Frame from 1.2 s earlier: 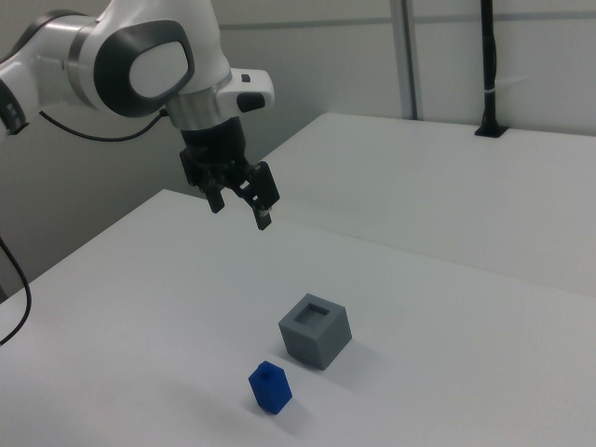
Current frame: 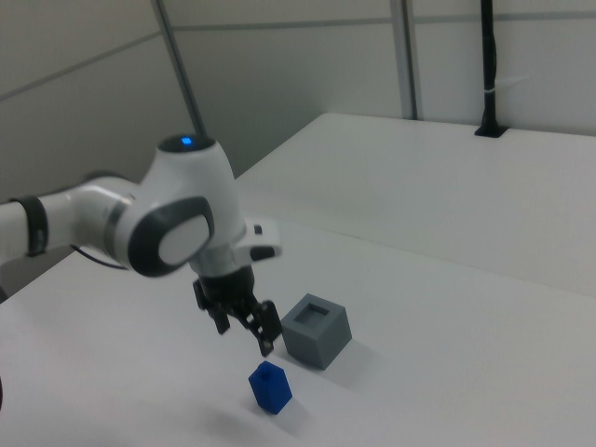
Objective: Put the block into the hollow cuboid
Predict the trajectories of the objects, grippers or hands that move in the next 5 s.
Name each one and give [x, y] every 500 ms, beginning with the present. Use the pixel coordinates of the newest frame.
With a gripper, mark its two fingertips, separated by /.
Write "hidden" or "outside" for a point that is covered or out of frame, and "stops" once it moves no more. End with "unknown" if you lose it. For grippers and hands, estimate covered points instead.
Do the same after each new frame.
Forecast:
blue block: [270, 387] [270, 387] [269, 374] [265, 342] [274, 317] [300, 304] [307, 304] [310, 306] stops
gripper: [268, 352]/[228, 333] [285, 388]/[246, 369] [275, 387]/[250, 375] [277, 366]/[256, 356] [273, 299]/[252, 291] [307, 298]/[288, 290] [310, 301]/[291, 293] [317, 305]/[295, 297] [321, 289]/[285, 276] [266, 261]/[226, 245] [240, 277]/[200, 258]

